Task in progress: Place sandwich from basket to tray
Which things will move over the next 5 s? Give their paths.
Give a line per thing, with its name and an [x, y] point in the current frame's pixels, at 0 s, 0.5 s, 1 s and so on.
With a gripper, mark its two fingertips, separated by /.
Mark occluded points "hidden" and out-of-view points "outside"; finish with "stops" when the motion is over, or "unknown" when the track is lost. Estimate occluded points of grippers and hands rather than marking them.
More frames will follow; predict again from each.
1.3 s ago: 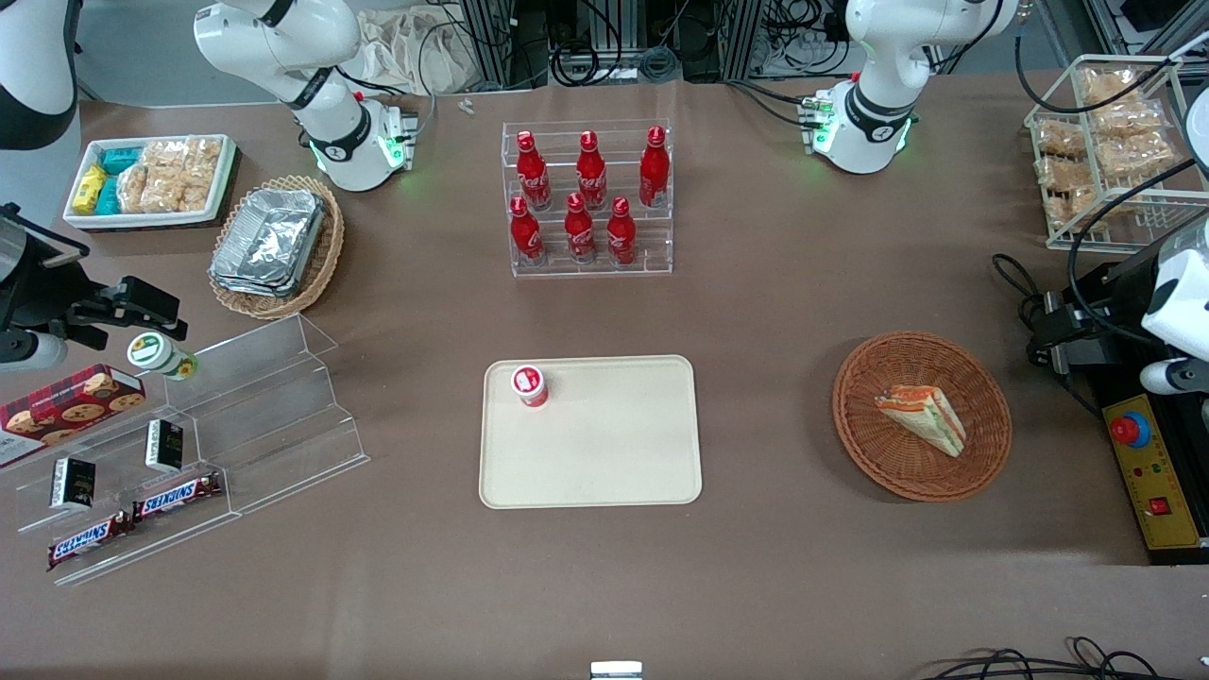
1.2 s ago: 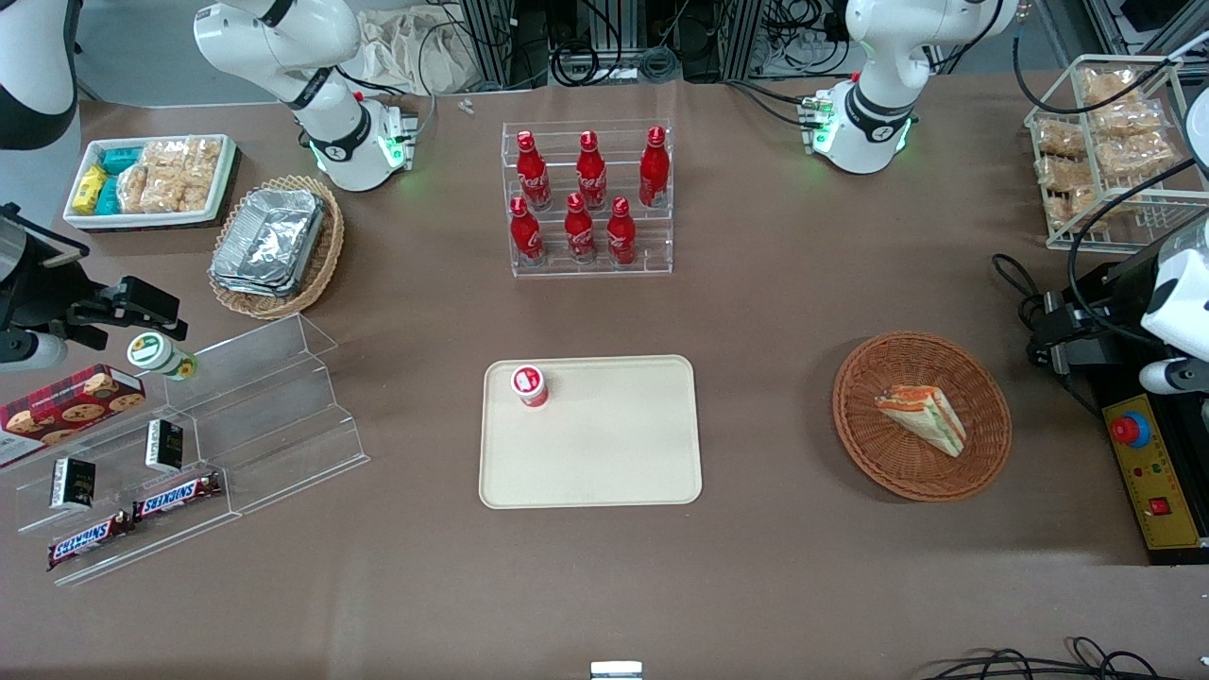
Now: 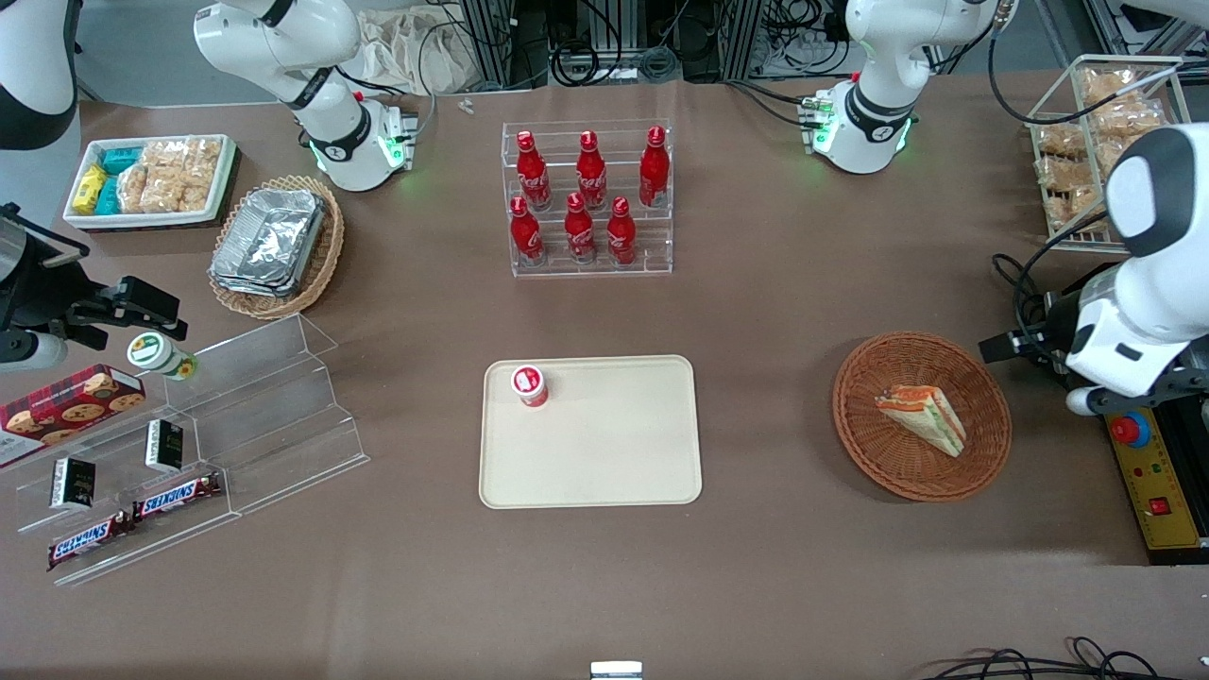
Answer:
wrapped triangular sandwich: [924, 416] [924, 416] [924, 416] [924, 416] [923, 399] [921, 381] [920, 363] [839, 348] [756, 351] [703, 389] [669, 403]
gripper: [986, 358]/[1049, 343] [953, 382]/[1003, 359] [931, 422]/[964, 385] [921, 427]/[948, 392] [919, 424]/[941, 395] [936, 413]/[942, 403] [933, 371]/[941, 360] [829, 340]/[840, 333] [752, 344]/[762, 341] [685, 375]/[695, 373] [663, 385]/[673, 386]

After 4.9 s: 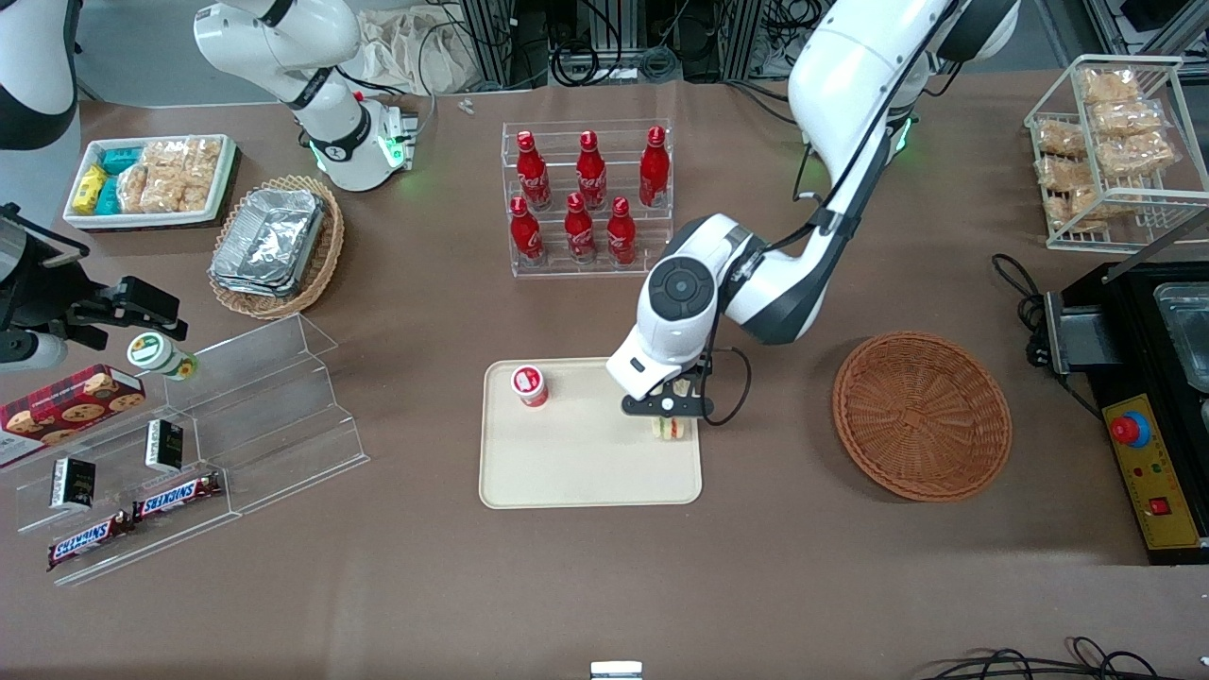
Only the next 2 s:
gripper: [659, 382]/[668, 383] [667, 394]/[677, 395] [650, 399]/[687, 401] [722, 368]/[783, 364] [899, 345]/[970, 349]

